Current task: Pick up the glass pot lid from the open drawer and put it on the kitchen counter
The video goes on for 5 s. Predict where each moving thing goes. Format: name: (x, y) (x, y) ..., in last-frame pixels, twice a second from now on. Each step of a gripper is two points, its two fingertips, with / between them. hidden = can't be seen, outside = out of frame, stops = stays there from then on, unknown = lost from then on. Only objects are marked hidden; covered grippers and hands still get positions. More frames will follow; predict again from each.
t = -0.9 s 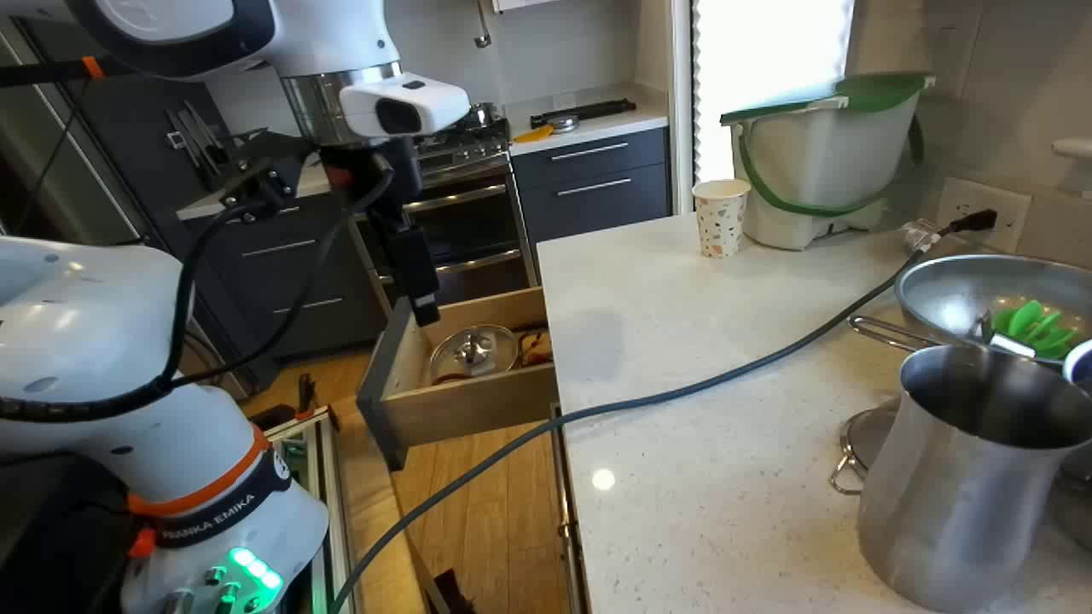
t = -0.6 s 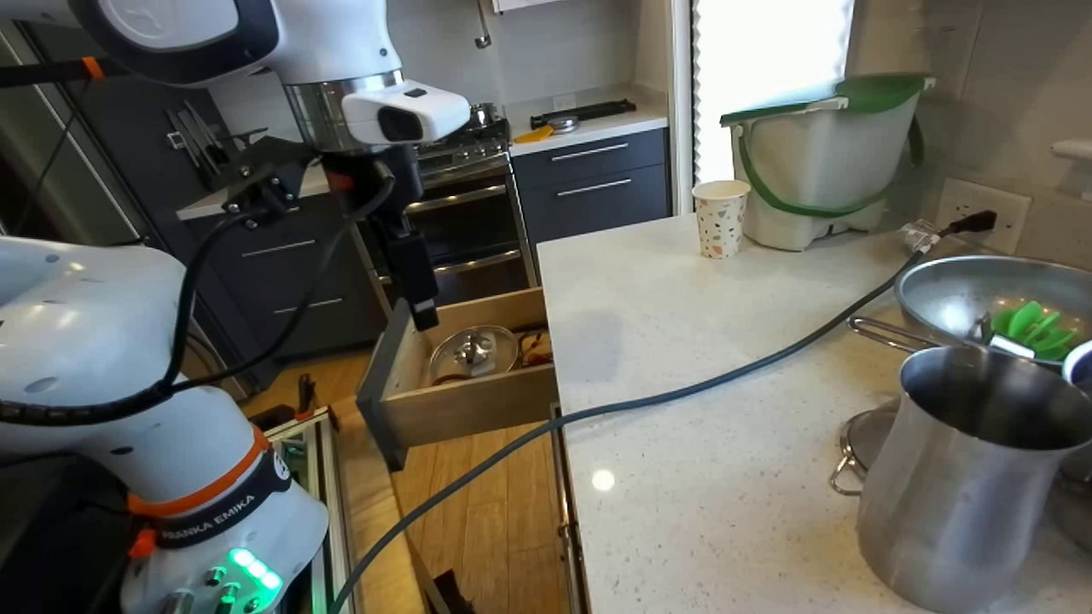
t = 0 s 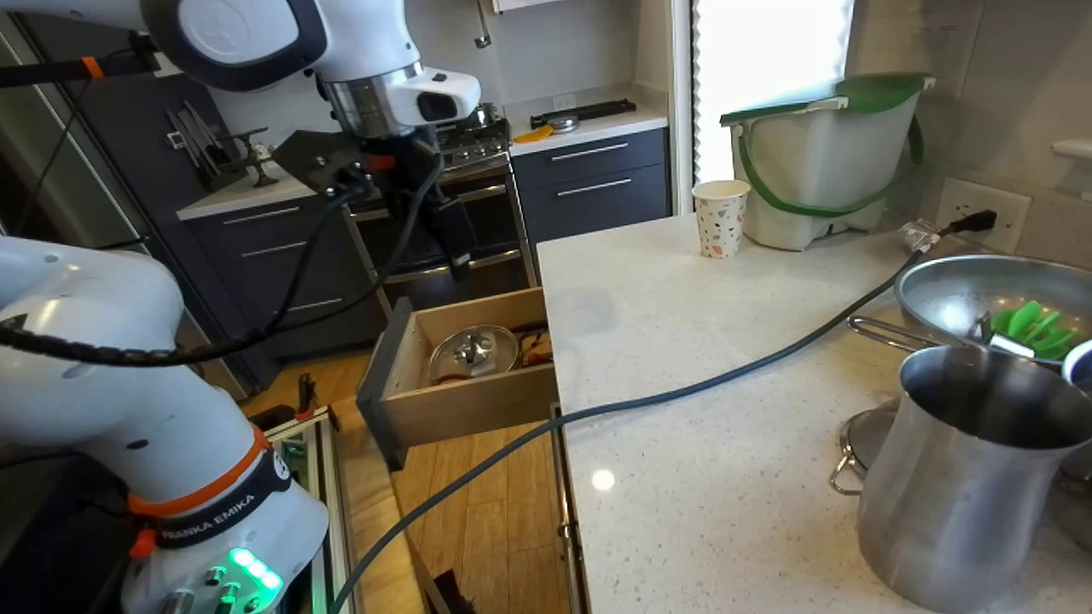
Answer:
glass pot lid with metal knob: (473, 355) (473, 355) (473, 355) (473, 355) (473, 355) (473, 355) (473, 355) (473, 355) (474, 355) (472, 341) (473, 317)
gripper: (465, 281)/(428, 257) (465, 285)/(420, 271) (480, 318)/(431, 314) (486, 322)/(437, 322) (481, 320)/(434, 320) (480, 332)/(433, 335) (479, 343)/(441, 346) (480, 347)/(455, 349) (474, 348)/(466, 349) (474, 335)/(467, 336) (473, 304)/(465, 305)

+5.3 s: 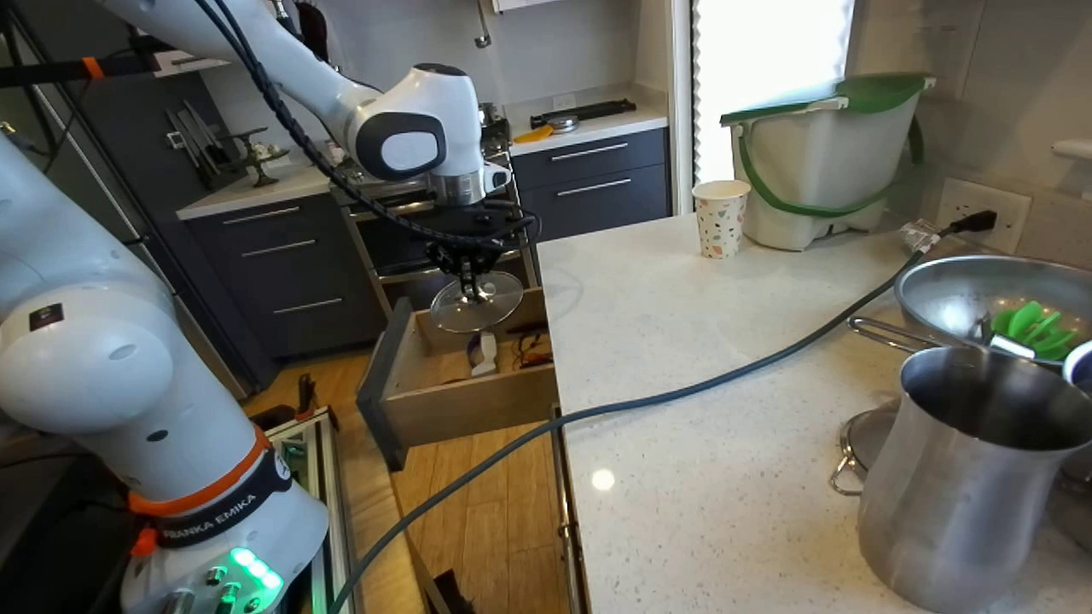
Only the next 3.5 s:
glass pot lid with metal knob: (476, 300) (466, 275) (516, 258) (567, 268) (580, 278) (593, 289) (601, 295) (601, 295)
gripper: (475, 291)/(467, 291) (456, 260)/(448, 260) (512, 240)/(504, 241) (569, 257)/(561, 257) (593, 279)/(584, 277) (612, 272)/(588, 264) (613, 229)/(563, 223) (581, 198)/(533, 200)

